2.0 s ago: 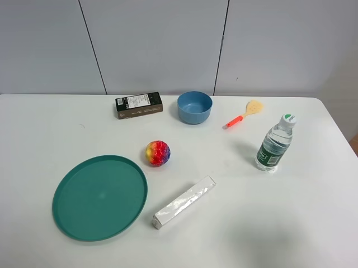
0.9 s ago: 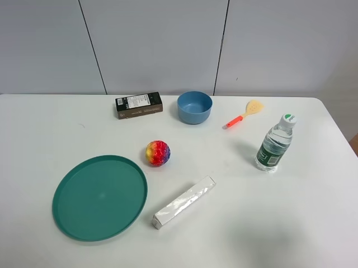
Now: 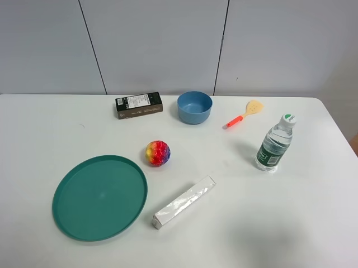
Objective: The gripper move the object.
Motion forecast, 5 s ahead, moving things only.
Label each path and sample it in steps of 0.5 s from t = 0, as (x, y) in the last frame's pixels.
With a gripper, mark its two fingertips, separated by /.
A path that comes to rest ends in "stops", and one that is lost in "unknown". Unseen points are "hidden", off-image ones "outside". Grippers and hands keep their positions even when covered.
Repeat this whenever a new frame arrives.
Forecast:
black robot gripper: outside outside (312, 90)/(356, 95) (259, 91)/(304, 86) (215, 105)/(256, 94) (178, 122)/(214, 107) (157, 145)/(190, 129) (149, 158)/(181, 142) (144, 157)/(174, 141) (145, 165)/(173, 149) (145, 167)/(173, 152)

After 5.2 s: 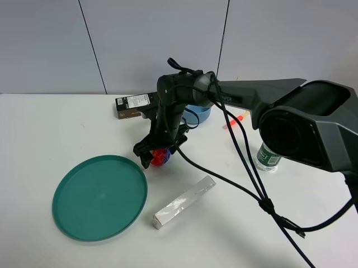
rainbow-coloured ball: (158, 153) (158, 153) (159, 152) (159, 152) (160, 142) (174, 115) (192, 94) (196, 93) (197, 97) (198, 103) (195, 107)
black robot gripper: (145, 168)/(173, 153) (145, 165)/(171, 150) (147, 164)/(169, 150) (147, 164)/(169, 150) (147, 152)/(169, 138) (160, 123)/(184, 112) (179, 100)/(202, 91) (185, 98)/(206, 90) (188, 102)/(207, 94) (187, 103)/(208, 94) (183, 102)/(211, 92)

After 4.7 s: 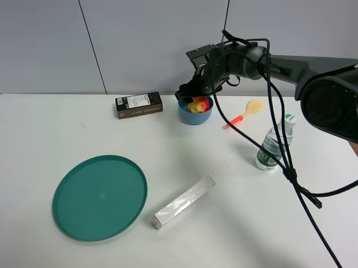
black robot gripper: (186, 103)/(209, 94) (181, 102)/(212, 91) (183, 90)/(213, 78) (201, 74)/(233, 63) (229, 59)/(266, 49) (235, 47)/(275, 41) (232, 45)/(271, 39) (221, 58)/(259, 55) (242, 58)/(282, 52) (285, 36)/(334, 31) outside

